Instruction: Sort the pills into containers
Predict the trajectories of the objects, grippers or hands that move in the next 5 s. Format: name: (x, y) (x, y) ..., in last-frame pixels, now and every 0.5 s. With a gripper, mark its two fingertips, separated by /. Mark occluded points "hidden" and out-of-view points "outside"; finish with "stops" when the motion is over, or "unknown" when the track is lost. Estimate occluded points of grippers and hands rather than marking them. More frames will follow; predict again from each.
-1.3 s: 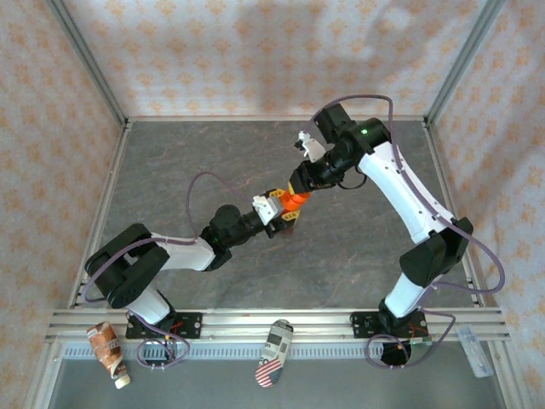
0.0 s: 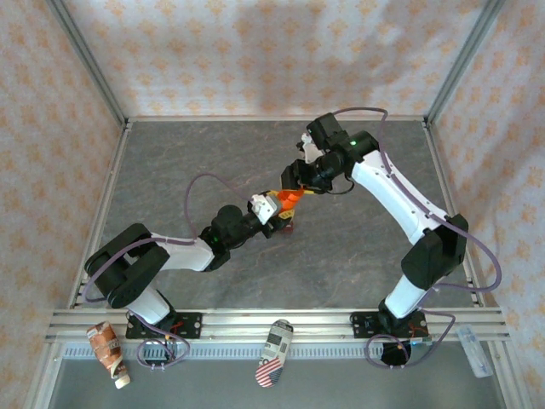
orange pill bottle: (289, 199) (290, 198) (291, 197) (292, 195) (293, 198) (294, 198) (292, 197) (289, 193) (289, 187) (292, 193) (295, 198)
robot's left gripper: (284, 196)/(293, 209) (287, 194)/(297, 208) (288, 192)/(298, 205) (296, 191)/(304, 205) (299, 192)/(306, 206) (299, 192)/(306, 205) (295, 191)/(304, 204) (288, 190)/(298, 202) (287, 184)/(298, 196) (296, 191)/(303, 204) (300, 193)/(307, 206)
robot's right gripper: (284, 188)/(299, 190) (276, 179)/(299, 183) (300, 152)/(325, 157) (300, 181)/(322, 173) (295, 186)/(315, 178) (296, 185)/(310, 179) (294, 183)/(307, 182) (288, 180)/(304, 183) (290, 171)/(317, 175) (297, 182)/(321, 172) (295, 186)/(314, 177)

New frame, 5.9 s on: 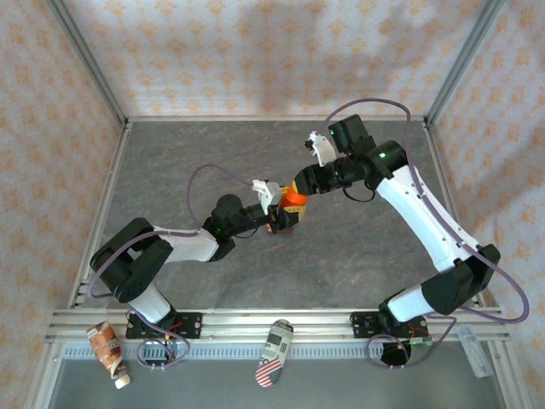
robot's left gripper: (298, 194)/(305, 206) (282, 194)/(292, 204) (284, 186)/(295, 197) (297, 193)/(304, 206) (302, 196)/(307, 209) (301, 197)/(307, 210) (290, 193)/(299, 204) (286, 187)/(296, 198) (295, 193)/(303, 206) (300, 198)/(306, 211) (301, 197)/(307, 209)
robot's right gripper: (297, 187)/(308, 184) (282, 185)/(295, 187) (284, 169)/(312, 175) (298, 179)/(323, 171) (296, 188)/(316, 179) (297, 188)/(308, 183) (289, 181)/(302, 183) (283, 175)/(305, 179) (299, 173)/(323, 168) (296, 190)/(316, 181) (297, 190)/(310, 185)

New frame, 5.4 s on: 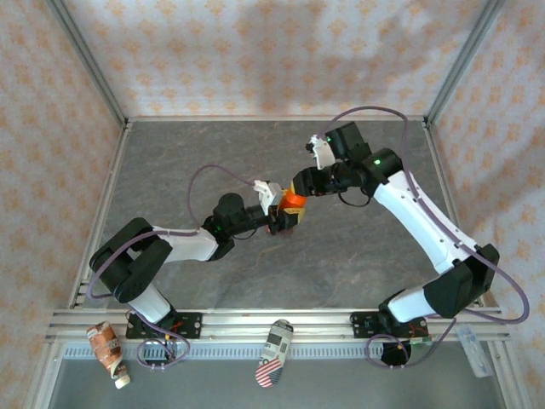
robot's left gripper: (297, 196)/(304, 208) (284, 193)/(295, 204) (289, 188)/(299, 199) (292, 191)/(301, 203) (302, 193)/(308, 206) (301, 193)/(307, 206) (295, 196)/(302, 207) (296, 191)/(303, 203) (296, 191)/(303, 203) (296, 192)/(303, 204) (292, 193)/(300, 204)
robot's right gripper: (295, 189)/(307, 187) (286, 183)/(298, 186) (299, 159)/(323, 168) (301, 170)/(324, 170) (295, 181)/(314, 178) (295, 184)/(306, 182) (291, 180)/(304, 184) (301, 154)/(327, 159) (293, 185)/(314, 180) (295, 187)/(307, 184) (291, 187)/(302, 188)

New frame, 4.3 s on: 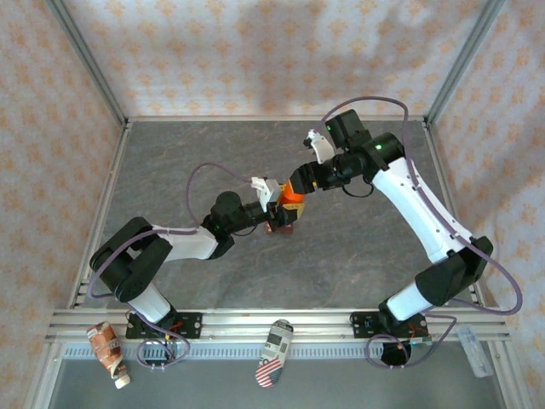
robot's right gripper: (294, 187)/(312, 183) (295, 188)/(305, 188) (288, 186)/(298, 189) (291, 167)/(314, 174) (293, 179)/(315, 169) (293, 183)/(312, 174) (294, 185)/(307, 179) (292, 185)/(303, 182) (289, 188)/(302, 188) (290, 186)/(301, 188) (307, 158)/(332, 162)

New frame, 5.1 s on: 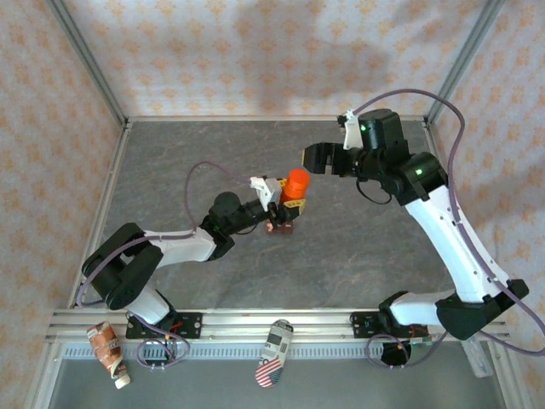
orange pill bottle: (295, 187) (298, 193) (309, 192) (321, 191) (332, 189) (335, 194) stops
robot's left gripper: (297, 186)/(305, 199) (305, 191)/(310, 205) (306, 192)/(311, 206) (282, 195)/(297, 219) (247, 180)/(273, 197) (236, 175)/(266, 188) (237, 171)/(267, 185) (241, 165)/(271, 176) (239, 179)/(265, 187) (253, 184)/(253, 184) (264, 186)/(264, 186)
robot's right gripper: (306, 157)/(333, 158) (290, 186)/(313, 180) (295, 195)/(308, 191) (324, 177)/(340, 177) (327, 180)/(341, 181) (324, 187)/(347, 191) (325, 151)/(349, 156) (290, 216)/(310, 216) (289, 223)/(307, 223) stops

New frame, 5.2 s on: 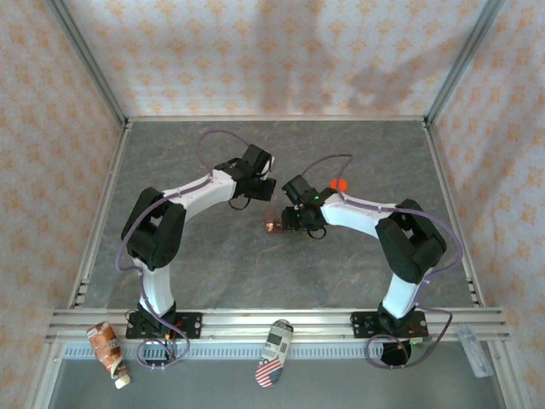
robot's left gripper: (267, 191)/(267, 191) (267, 199)/(267, 199) (269, 202)/(269, 202) (268, 203)/(268, 203) (265, 203)/(265, 203) (268, 202)/(268, 202) (270, 204)/(270, 204) (268, 215)/(268, 215) (273, 225)/(273, 225) (272, 226)/(272, 226) (270, 229)/(270, 229)

